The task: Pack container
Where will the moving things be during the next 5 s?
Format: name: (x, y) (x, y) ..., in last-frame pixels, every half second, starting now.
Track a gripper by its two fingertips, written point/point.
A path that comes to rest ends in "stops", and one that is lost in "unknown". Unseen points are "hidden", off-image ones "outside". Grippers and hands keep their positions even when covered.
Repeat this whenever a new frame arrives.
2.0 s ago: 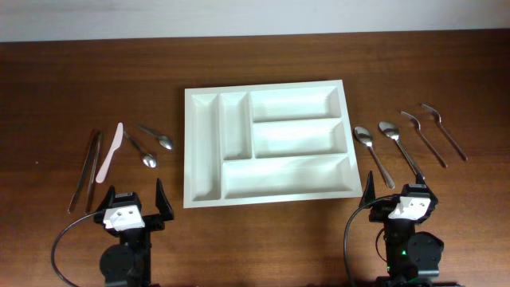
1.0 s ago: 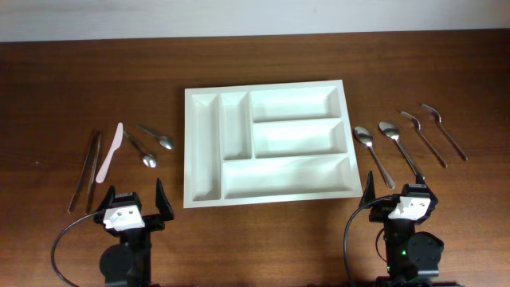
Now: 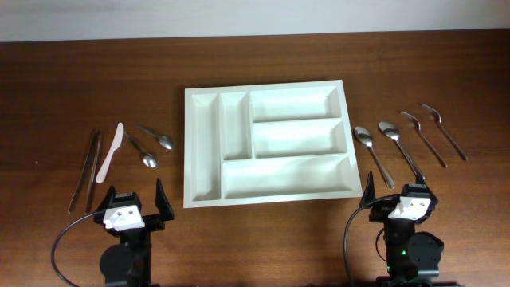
large metal spoon: (373, 154) (373, 154) (373, 154) (373, 154) (373, 154) (373, 154) (373, 154) (375, 150) (369, 115) (330, 112) (304, 129)
robot's right gripper: (371, 173)/(415, 175) (371, 173)/(415, 175) (389, 152)/(437, 157) (391, 112)/(439, 110) (366, 128)/(401, 120) (369, 139)/(380, 136) (365, 143)/(374, 141) (369, 153)/(369, 153) (388, 100)/(388, 100) (315, 117)/(315, 117) (300, 132)/(300, 132)

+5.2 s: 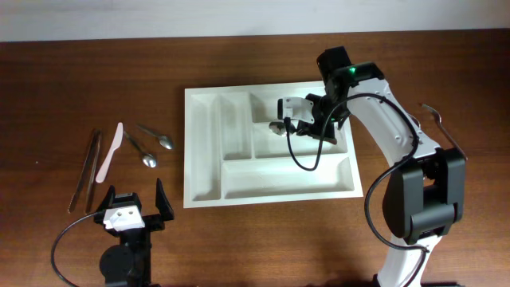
large metal spoon: (301, 132) (297, 147) stops
large metal spoon: hidden hidden (401, 147) (401, 147) (400, 148) (398, 149) (402, 120) (334, 107) (309, 125) (301, 142) (300, 144)
robot's right gripper: (298, 134)/(298, 134) (302, 143)/(311, 112) (377, 119)/(399, 105) (395, 129)/(411, 123) (388, 148)/(407, 144) (397, 148)/(397, 147) (404, 119)/(404, 119) (326, 102)/(326, 101) (302, 135)/(302, 135) (298, 146)/(300, 132) (323, 119)/(340, 100)

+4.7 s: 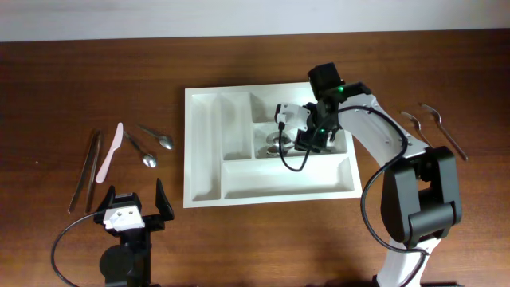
metal fork: (425, 139) (425, 139) (425, 139) (423, 139) (420, 139) (410, 120) (352, 80) (284, 77) (284, 81) (291, 105) (291, 107)
robot's right gripper: (297, 149)/(301, 128) (370, 105)/(394, 92) (423, 118)/(441, 115) (411, 131)/(421, 130) (414, 131)/(415, 131) (409, 115)/(410, 115) (346, 62)/(346, 62) (290, 62)/(290, 62) (294, 77)/(294, 77) (301, 102)/(301, 102) (304, 88)/(303, 104)

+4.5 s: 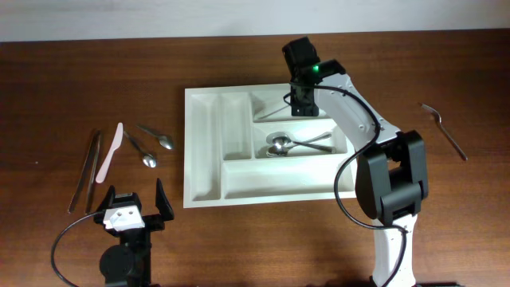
metal fork: (445, 132) (445, 132) (445, 132) (445, 132) (445, 132) (445, 132) (445, 132) (437, 131) (424, 120) (379, 73) (307, 87)
robot's right gripper: (301, 102)/(301, 102) (304, 88)/(303, 104) (342, 71)/(342, 92) (445, 89)/(445, 110) (488, 98)/(499, 104) (457, 111)/(468, 112) (438, 125)/(447, 126) (434, 125)/(434, 125) (428, 114)/(428, 114) (366, 65)/(366, 65) (300, 89)/(300, 89)

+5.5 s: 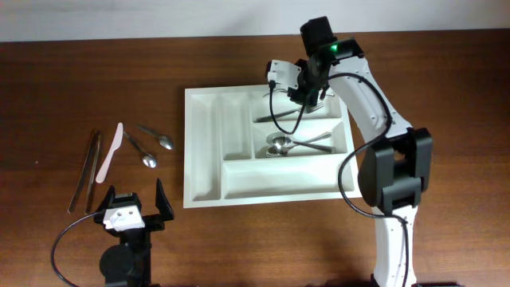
metal fork: (299, 93) (295, 104) (292, 113) stops
robot's left gripper: (114, 187)/(157, 180) (114, 187)/(157, 180) (114, 187)/(157, 180) (114, 187)/(157, 180) (114, 187)/(157, 180) (118, 189)/(161, 183) (78, 141)/(132, 135) (107, 120)/(151, 118) (96, 141)/(131, 120) (108, 153)/(134, 130) (132, 158)/(149, 142)
robot's right gripper: (290, 95)/(290, 95) (289, 110)/(291, 102) (286, 92)/(298, 72) (361, 51)/(400, 46) (369, 50)/(409, 47) stops

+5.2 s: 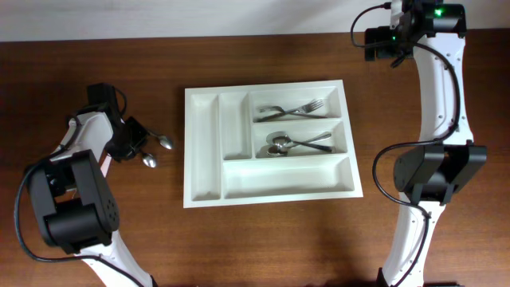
small metal teaspoon: (142, 151) (138, 134) (148, 118) (211, 115) (234, 120) (231, 128) stops
small metal teaspoon: (157, 137) (157, 137) (157, 137) (157, 137) (157, 137) (157, 137) (157, 137) (157, 136) (157, 131) (156, 126) (156, 122)
robot's left gripper: (140, 151)/(144, 147) (143, 151)/(143, 151) (146, 100)/(146, 100) (229, 98)/(229, 98) (233, 113)/(249, 111) (183, 95)/(200, 88) (142, 110)/(155, 98) (150, 131)/(161, 120) (155, 140)/(165, 130) (158, 134)/(160, 132) (156, 114)/(157, 112)

